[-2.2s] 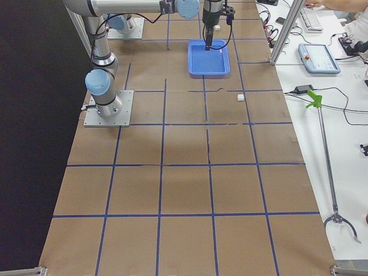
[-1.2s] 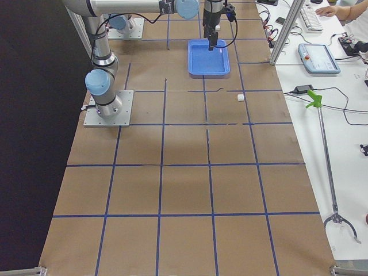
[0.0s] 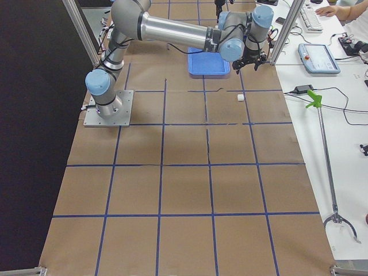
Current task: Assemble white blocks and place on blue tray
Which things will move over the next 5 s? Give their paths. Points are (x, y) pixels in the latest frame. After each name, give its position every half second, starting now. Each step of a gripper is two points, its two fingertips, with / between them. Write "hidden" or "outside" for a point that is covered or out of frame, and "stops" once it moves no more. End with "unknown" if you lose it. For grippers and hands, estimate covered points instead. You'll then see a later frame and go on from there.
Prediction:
white block: hidden hidden (217, 30) (214, 36) (212, 43) (209, 47) (206, 51) (204, 54) (204, 56) hidden hidden
right gripper: (237, 73)/(256, 70) (237, 82)/(253, 82) (237, 90)/(250, 91) (237, 93)/(248, 95) (237, 97)/(246, 98) (238, 97)/(245, 98) (238, 96)/(243, 97) (239, 90)/(244, 92) (237, 83)/(242, 85) (222, 70)/(227, 71) (208, 57)/(214, 58)
left gripper: (219, 19)/(219, 12) (218, 26)/(218, 19) (216, 32)/(217, 27) (213, 39)/(215, 34) (210, 45)/(214, 41) (206, 48)/(211, 47) (202, 52)/(209, 51) (200, 53)/(210, 53) (197, 52)/(210, 51) (195, 35)/(209, 34) (194, 20)/(209, 20)

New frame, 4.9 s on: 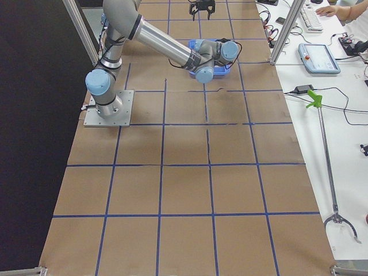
right gripper: (209, 57)/(214, 59) (206, 56)/(211, 57) (203, 55)/(208, 56) stops

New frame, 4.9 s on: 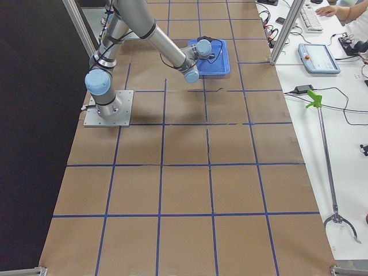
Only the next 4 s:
right gripper: (201, 55)/(206, 55) (201, 55)/(206, 55) (201, 55)/(206, 56) (200, 55)/(207, 56) (199, 54)/(208, 57) (199, 55)/(208, 56) (203, 60)/(205, 53) (201, 53)/(203, 45) (200, 48)/(201, 40)

